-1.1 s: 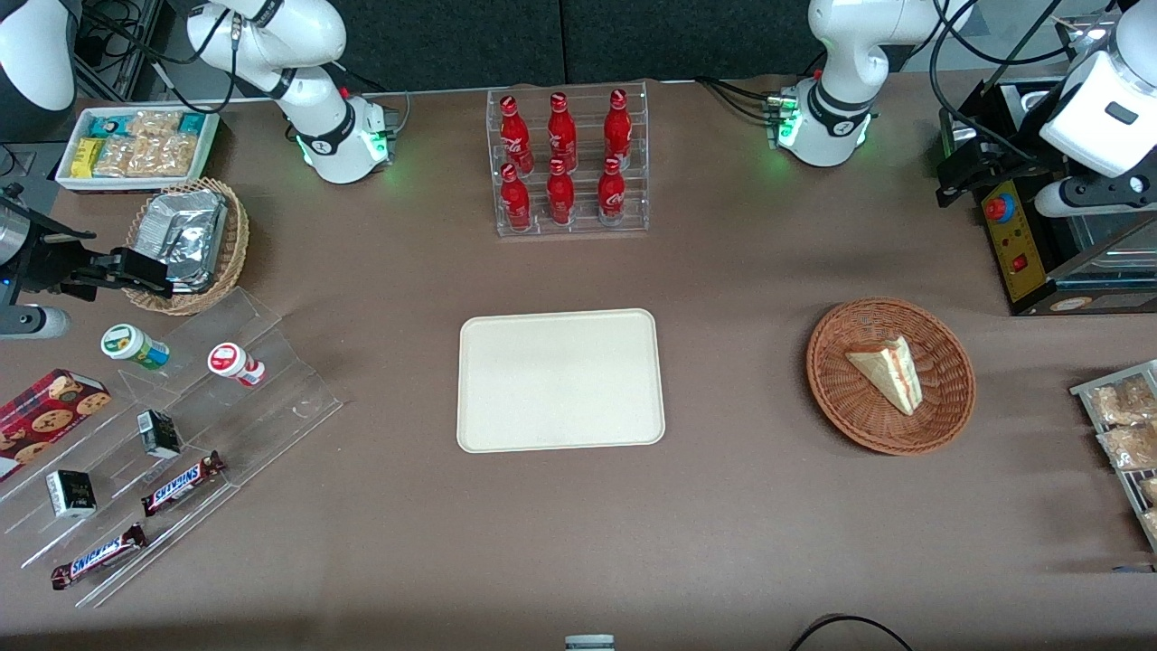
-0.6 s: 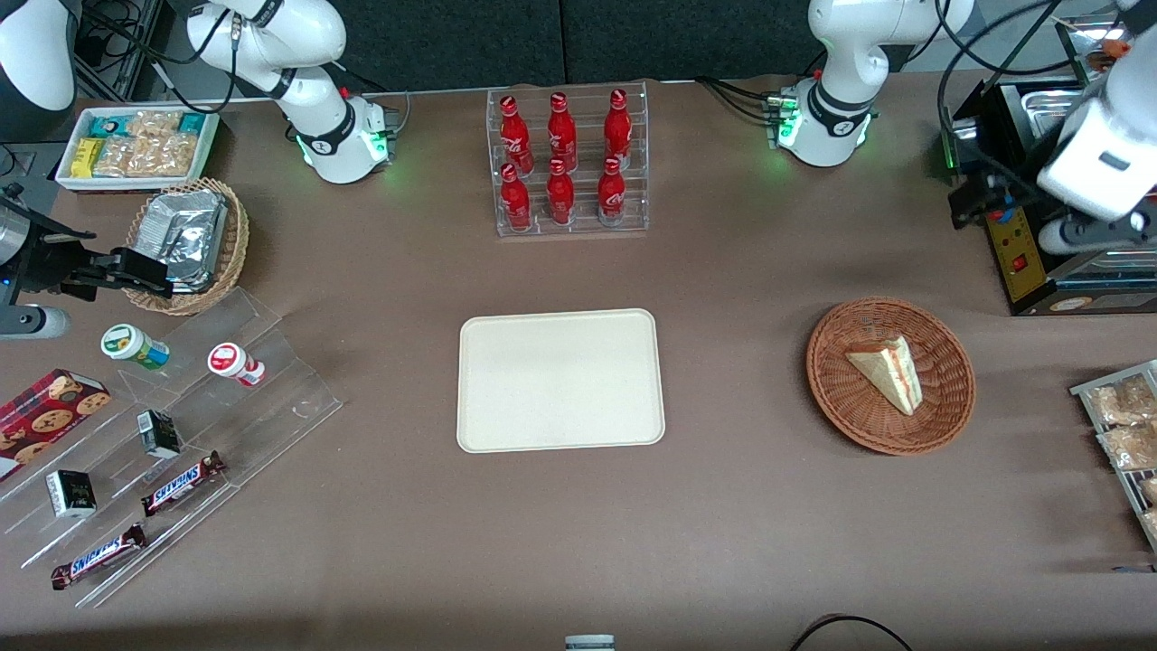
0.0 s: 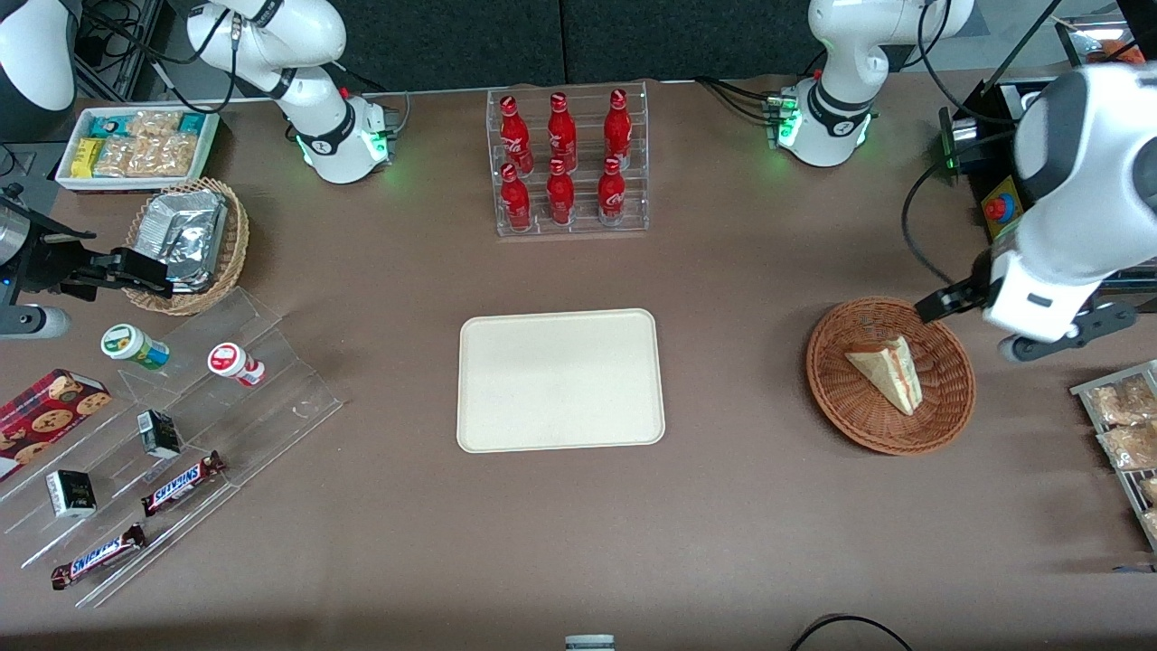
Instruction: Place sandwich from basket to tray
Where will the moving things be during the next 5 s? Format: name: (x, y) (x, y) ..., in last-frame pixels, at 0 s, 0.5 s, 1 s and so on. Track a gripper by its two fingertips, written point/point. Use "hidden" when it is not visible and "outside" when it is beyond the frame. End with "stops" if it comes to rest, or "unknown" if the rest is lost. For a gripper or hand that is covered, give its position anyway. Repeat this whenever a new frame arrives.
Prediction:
triangular sandwich: (890, 373) (890, 373) (890, 373) (890, 373) (890, 373) (867, 363) (824, 345) (771, 335) (657, 375) (594, 381) (587, 381)
gripper: (924, 318)/(985, 294) (898, 354)/(936, 317) (909, 363)/(936, 325) (890, 368)/(914, 333) (877, 369)/(901, 335) (876, 365)/(887, 352) (871, 326)/(880, 317) (757, 301)/(766, 297) (643, 341)/(651, 338) (587, 351)/(595, 349) (574, 356)/(582, 355)

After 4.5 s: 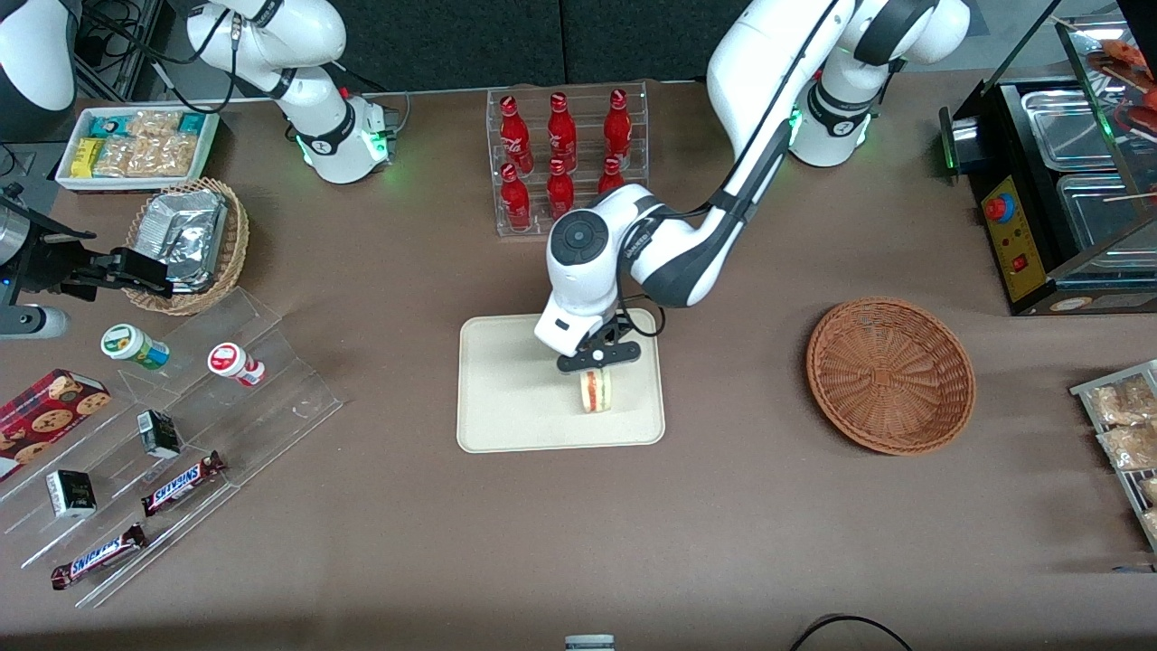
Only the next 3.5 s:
gripper: (589, 350)/(597, 349) (574, 356)/(582, 354) (569, 360)/(588, 357) (555, 354)/(605, 344) (631, 331)/(690, 307) (780, 283)/(848, 257) (931, 247)/(1008, 230) (958, 241)/(1035, 226)

